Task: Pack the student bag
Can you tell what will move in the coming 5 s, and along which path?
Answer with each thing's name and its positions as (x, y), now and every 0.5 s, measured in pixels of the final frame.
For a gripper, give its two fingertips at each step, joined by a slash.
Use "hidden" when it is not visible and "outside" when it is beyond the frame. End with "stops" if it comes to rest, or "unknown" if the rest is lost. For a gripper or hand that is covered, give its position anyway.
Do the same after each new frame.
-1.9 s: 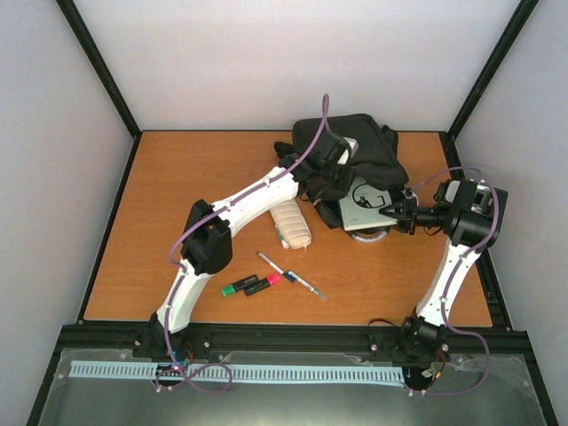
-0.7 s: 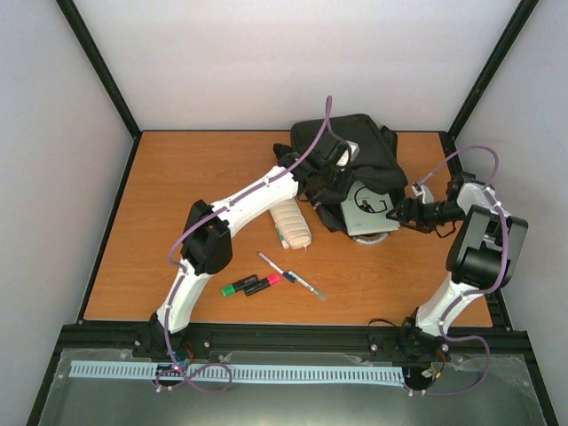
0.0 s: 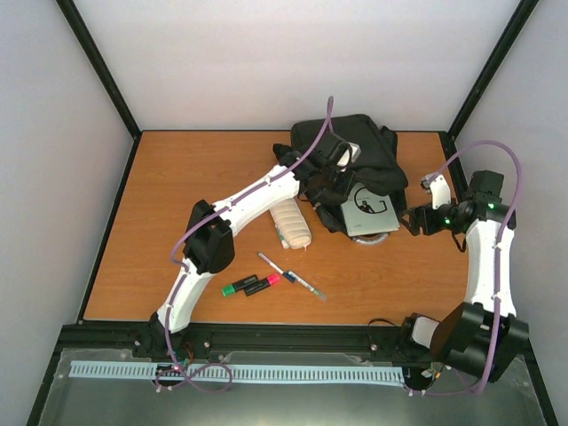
pale grey-green book: (367, 201) (367, 202) (368, 203) (368, 203) (368, 204) (367, 206) (366, 206) (364, 198) (362, 193) stops
robot's right gripper: (399, 217)/(421, 209) (398, 217)/(415, 209) (394, 229)/(406, 218) (395, 243)/(404, 233) (392, 242)/(399, 227) (381, 240)/(385, 222) (381, 238)/(384, 223) (376, 222)/(379, 213) (368, 212)/(371, 205) (368, 228)/(368, 228) (367, 219)/(367, 219)

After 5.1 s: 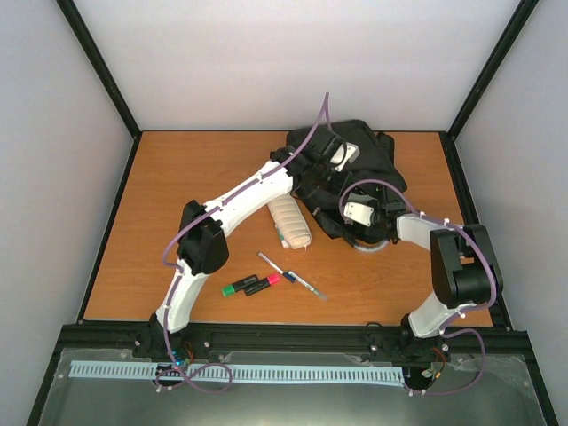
black backpack: (345, 178) (344, 179) (344, 180) (343, 182) (343, 182) (343, 182) (343, 182) (343, 182) (344, 182) (351, 183) (357, 185)
robot's left gripper: (350, 188)/(350, 188) (348, 188)/(349, 188) (346, 192)/(347, 193) (329, 203)/(355, 213) (301, 156)/(336, 161) (295, 142)/(327, 137) (294, 172)/(325, 175) (278, 165)/(311, 168) (271, 164)/(297, 162) (300, 159)/(319, 157) (294, 163)/(318, 159)
robot's right gripper: (366, 217)/(366, 217) (364, 208)/(364, 207) (363, 230)/(365, 223) (367, 221)/(378, 211) (363, 222)/(378, 211) stops

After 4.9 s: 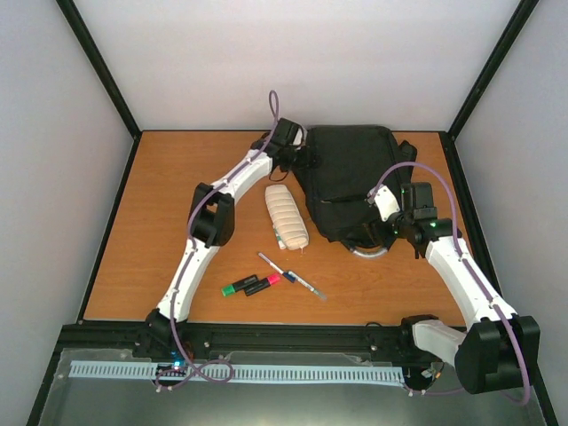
cream quilted pencil case: (287, 217) (287, 217) (287, 217) (287, 216) (292, 212) (294, 211) (296, 210) (297, 203) (307, 185) (317, 168) (323, 161)
robot's left gripper: (299, 164)/(322, 161) (263, 168)/(290, 162) (260, 211)/(277, 207) (265, 217)/(282, 212) (275, 212)/(284, 209) (281, 208)/(295, 202) (285, 207)/(295, 203) (285, 202)/(288, 201) (292, 178)/(295, 177) (310, 166)/(311, 165) (315, 159)/(317, 158)
robot's right gripper: (364, 226)/(382, 213) (364, 226)/(381, 213) (363, 226)/(380, 213) (363, 227)/(380, 214) (363, 228)/(380, 215) (363, 228)/(380, 215) (363, 229)/(380, 216) (362, 230)/(380, 217) (359, 204)/(387, 188) (332, 189)/(351, 181) (323, 188)/(334, 185)

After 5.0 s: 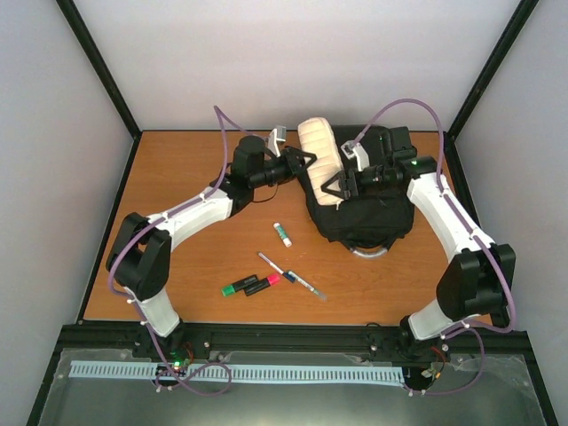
cream quilted pencil case: (321, 162) (344, 159) (401, 187) (414, 198) (414, 206) (413, 219) (401, 235) (386, 234) (374, 225) (365, 214) (361, 214)
robot's left gripper: (315, 160)/(317, 158) (315, 166)/(326, 161) (349, 199)/(362, 210) (349, 222)/(358, 239) (341, 221)/(346, 234) (350, 216)/(350, 216) (358, 188)/(358, 189) (361, 186)/(362, 186) (362, 180)/(362, 180) (360, 180)/(360, 180) (355, 182)/(355, 183)
robot's right gripper: (322, 189)/(334, 185) (348, 184)/(353, 183) (407, 212)/(413, 210) (421, 225)/(427, 223) (420, 233)/(425, 230) (420, 244)/(426, 242) (412, 258)/(417, 255) (401, 261)/(405, 259) (382, 248)/(386, 246) (370, 228)/(374, 227) (361, 233)/(374, 228)

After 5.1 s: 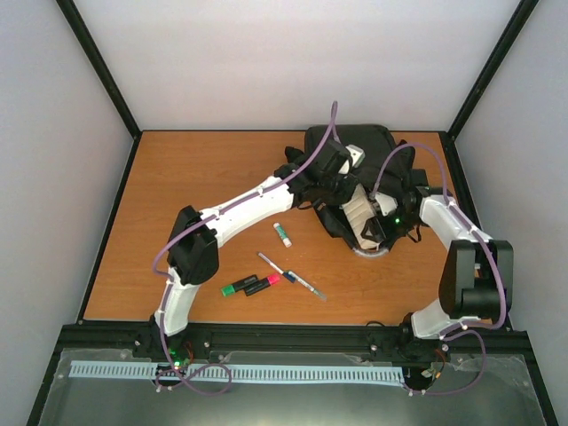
cream quilted pencil case: (361, 216) (366, 217) (364, 219) (363, 218) (357, 198) (357, 199) (353, 194) (350, 189) hidden (342, 187) hidden
robot's left gripper: (353, 183)/(354, 184) (350, 184)/(350, 185) (349, 185)/(350, 185) (350, 186)/(350, 186) (349, 186)/(349, 186) (348, 186)/(349, 186) (348, 184)/(349, 184) (350, 185)/(350, 185) (349, 187)/(349, 187) (348, 193)/(348, 194) (338, 217)/(345, 221)
robot's right gripper: (363, 236)/(377, 229) (374, 249)/(390, 236) (389, 262)/(390, 261) (379, 253)/(380, 252) (369, 230)/(371, 227) (368, 233)/(369, 229) (368, 227)/(368, 225) (352, 212)/(353, 210) (354, 212)/(355, 208) (361, 244)/(364, 235) (362, 230)/(379, 210)

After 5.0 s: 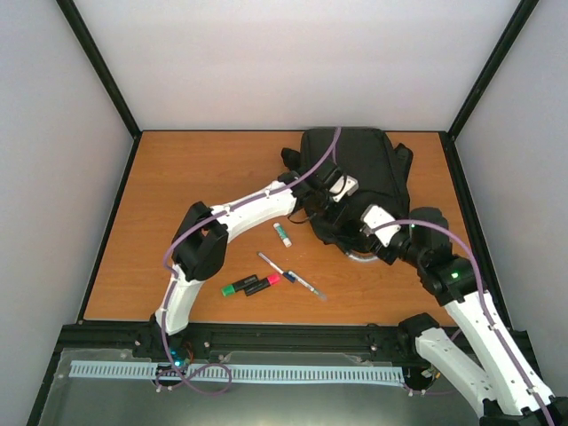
robot's left gripper: (340, 215)/(345, 218) (306, 204)/(333, 220) (266, 211)/(296, 224) (257, 212)/(284, 219) (285, 217)/(298, 223) (296, 220)/(307, 229) (306, 223)/(309, 227) (304, 229)/(304, 229) (319, 251)/(319, 251) (337, 255)/(337, 255) (334, 250)/(338, 256)
robot's right gripper: (362, 233)/(376, 215) (348, 219)/(375, 197) (343, 228)/(363, 210) (344, 229)/(360, 214) (342, 207)/(354, 198) (347, 208)/(359, 203) (350, 208)/(361, 204) (351, 209)/(360, 206) (351, 209)/(360, 207) (351, 209)/(360, 207) (366, 204)/(377, 201)

